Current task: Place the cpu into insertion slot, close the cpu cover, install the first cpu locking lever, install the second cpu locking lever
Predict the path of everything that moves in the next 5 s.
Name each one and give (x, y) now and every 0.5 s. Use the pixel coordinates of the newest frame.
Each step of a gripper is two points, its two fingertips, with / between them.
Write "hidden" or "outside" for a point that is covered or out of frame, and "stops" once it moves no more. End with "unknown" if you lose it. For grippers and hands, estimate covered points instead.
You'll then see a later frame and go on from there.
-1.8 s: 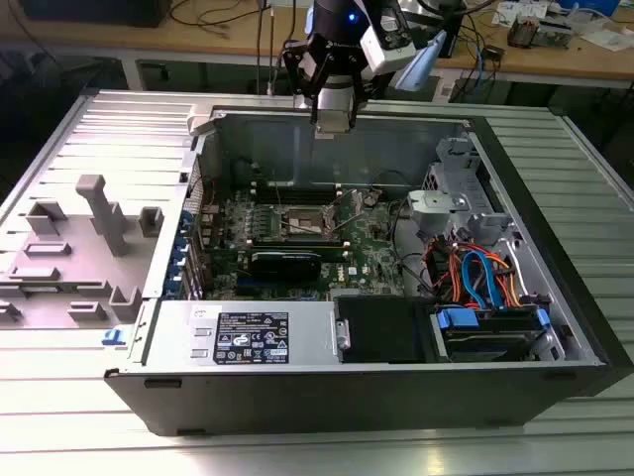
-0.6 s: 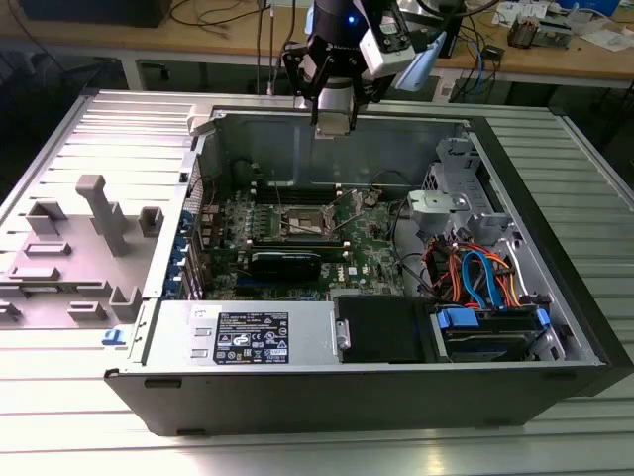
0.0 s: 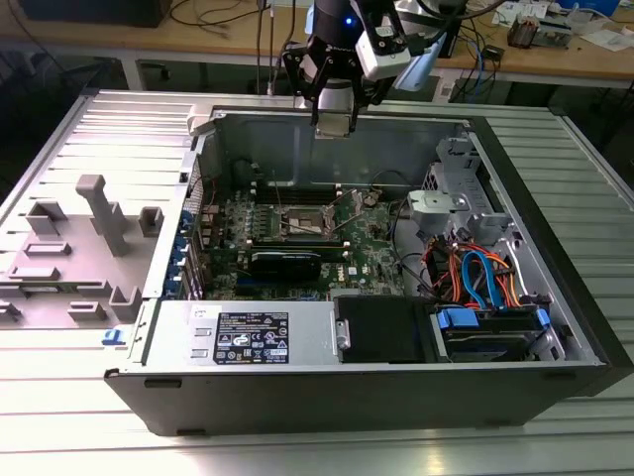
gripper: (349, 126)/(316, 122) (349, 126)/(317, 122) (349, 127)/(317, 123) (349, 128)/(317, 124) (350, 129)/(317, 125) (350, 131)/(318, 125) (351, 133)/(320, 125) (351, 136)/(320, 128) stops

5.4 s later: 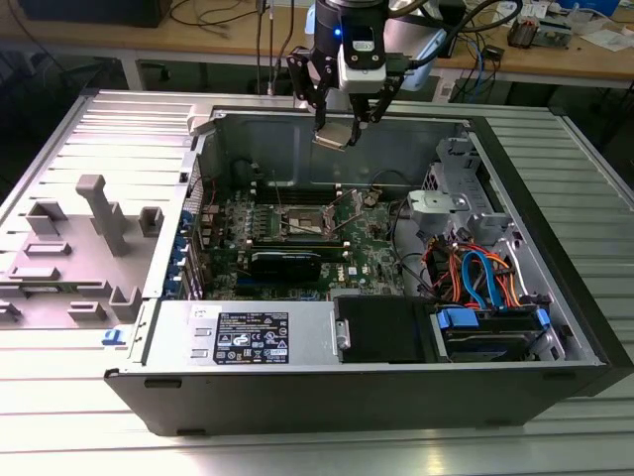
gripper: (352, 139)/(322, 129) (352, 139)/(322, 129) (352, 140)/(323, 129) (353, 142)/(323, 130) (353, 143)/(324, 131) (353, 144)/(325, 131) (353, 145)/(325, 132) (351, 146)/(324, 132) (349, 146)/(322, 132) (349, 149)/(323, 135) (348, 152)/(325, 136)

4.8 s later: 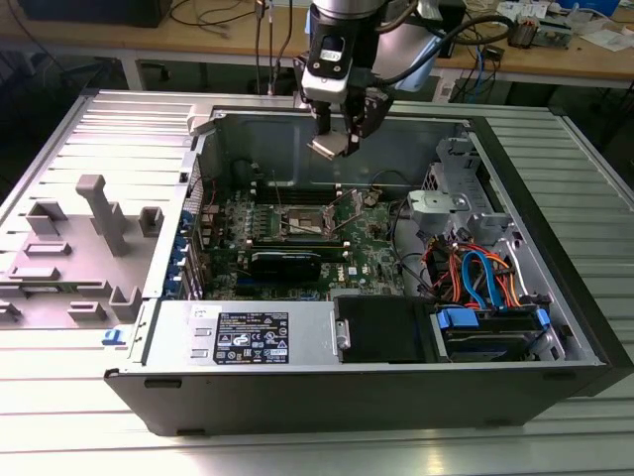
gripper: (348, 151)/(324, 136) (348, 153)/(325, 137) (348, 154)/(326, 138) (347, 156)/(327, 139) (347, 158)/(328, 140) (346, 160)/(330, 142) stops

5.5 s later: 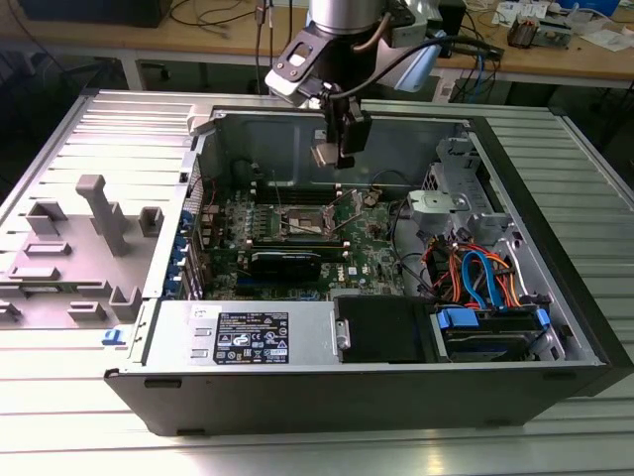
silver square CPU: (331, 154) (327, 156) (324, 158) (323, 162) stops
gripper: (343, 166)/(334, 146) (340, 168)/(332, 148) (334, 170)/(328, 149) (333, 174)/(328, 154) stops

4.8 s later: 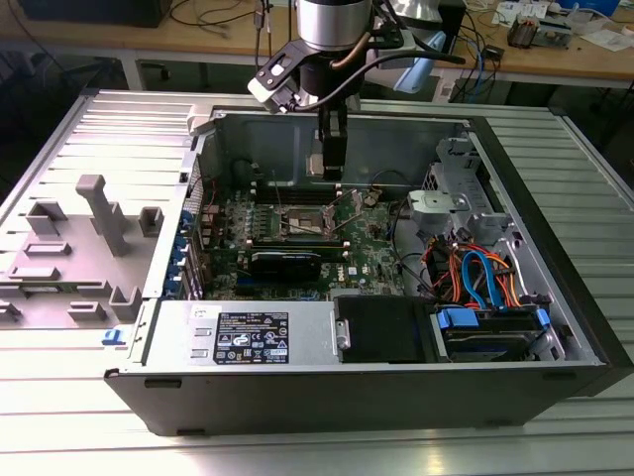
silver square CPU: (323, 166) (323, 166) (323, 166) (323, 166) (323, 167) (323, 167) (323, 168) (322, 173) (321, 178) (320, 183) (317, 191)
gripper: (331, 178)/(330, 158) (331, 178)/(330, 158) (331, 179)/(330, 158) (330, 180)/(330, 159) (330, 180)/(330, 159) (330, 180)/(330, 159) (330, 180)/(330, 159) (330, 185)/(328, 165) (330, 190)/(328, 169) (328, 195)/(326, 174) (320, 211)/(318, 191)

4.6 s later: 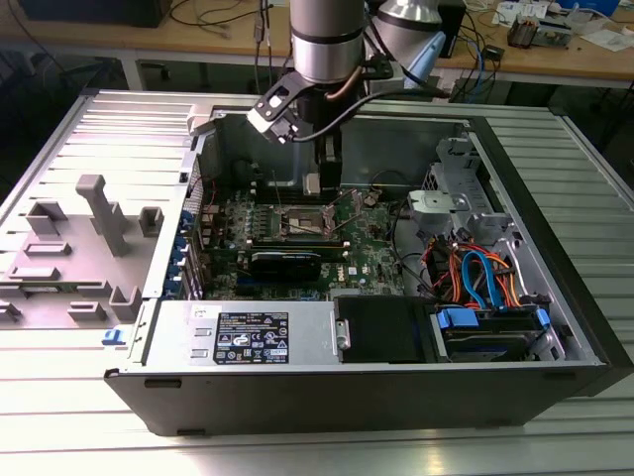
silver square CPU: (320, 184) (316, 192) (311, 200) (307, 208) (306, 211) (306, 214) (305, 217) stops
gripper: (327, 196)/(325, 176) (318, 212)/(317, 192) (315, 217)/(314, 197) (313, 221)/(311, 201) (313, 224)/(311, 204) (312, 226)/(310, 207) (311, 229)/(309, 209) stops

